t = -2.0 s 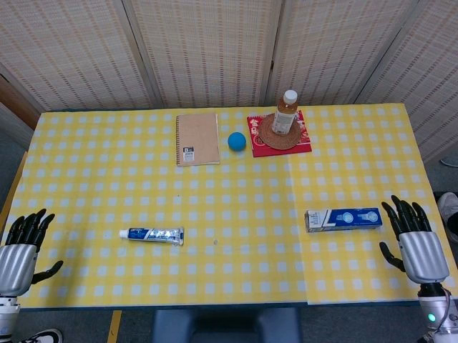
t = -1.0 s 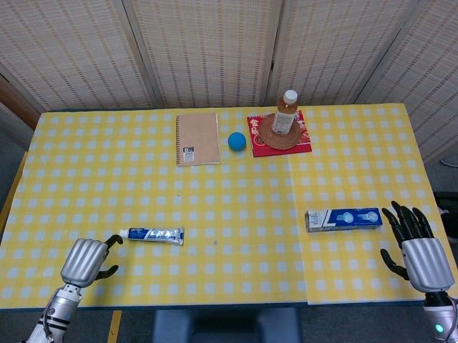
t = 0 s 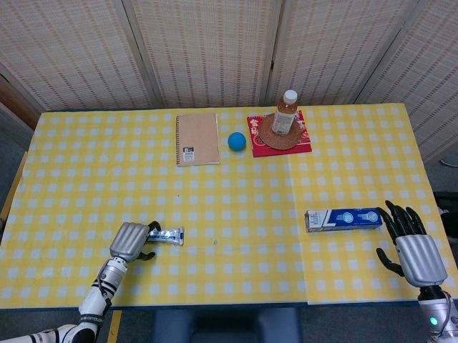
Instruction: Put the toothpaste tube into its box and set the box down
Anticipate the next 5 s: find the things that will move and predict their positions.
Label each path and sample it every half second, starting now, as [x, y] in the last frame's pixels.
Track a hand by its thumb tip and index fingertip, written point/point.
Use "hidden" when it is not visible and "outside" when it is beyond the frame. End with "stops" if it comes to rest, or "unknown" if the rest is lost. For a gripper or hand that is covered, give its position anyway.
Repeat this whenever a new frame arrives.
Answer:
toothpaste tube: [152, 235] [152, 235] [152, 235] [153, 236] [162, 234] [180, 232] [178, 232] [179, 231] [179, 217] [192, 201] [205, 177]
blue and white toothpaste box: [343, 219] [343, 219] [343, 219] [343, 219] [343, 219] [343, 219] [343, 219] [343, 223] [331, 218] [307, 208] [283, 207]
left robot hand: [155, 254]/[160, 229] [161, 250]/[166, 227] [164, 245]/[168, 228] [166, 242]/[168, 229] [172, 239]/[172, 225] [175, 239]/[174, 222] [176, 239]/[173, 218] [177, 239]/[174, 217] [177, 225]/[172, 202] [190, 208]/[180, 182] [204, 184]/[192, 154]
right robot hand: [378, 249]/[378, 208] [377, 250]/[377, 209] [377, 249]/[376, 209] [374, 249]/[372, 209] [363, 245]/[357, 206] [355, 239]/[344, 204] [350, 231]/[339, 199] [348, 232]/[342, 209] [339, 227]/[333, 205] [313, 219]/[311, 196] [290, 218]/[288, 194]

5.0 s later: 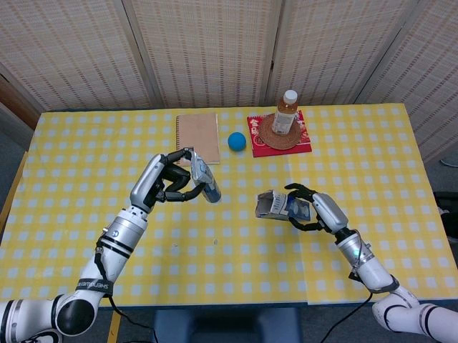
toothpaste tube: [205, 177] [216, 175] [228, 175] [235, 179] [235, 177] [237, 179] hidden hidden hidden hidden hidden
blue and white toothpaste box: [283, 207] [266, 204] [256, 205] [250, 208] [251, 207] [249, 207] [248, 205] [255, 202] [270, 212] [285, 223] [287, 228]
left robot hand: [204, 184]/[192, 154] [215, 182]/[205, 154] [228, 182]/[219, 154] [239, 185]/[233, 160] [238, 182]/[230, 156] [239, 188]/[231, 152] [241, 200]/[230, 136] [223, 194]/[211, 129] [165, 195]/[166, 137] [112, 218]/[120, 168] [100, 228]/[110, 181]
right robot hand: [290, 218]/[288, 194] [273, 215]/[272, 192] [263, 216]/[262, 194] [257, 217]/[256, 195] [258, 218]/[257, 195] [256, 217]/[256, 195] [255, 217]/[255, 194] [263, 216]/[257, 189] [279, 222]/[273, 199] [293, 233]/[288, 210] [295, 236]/[287, 203]

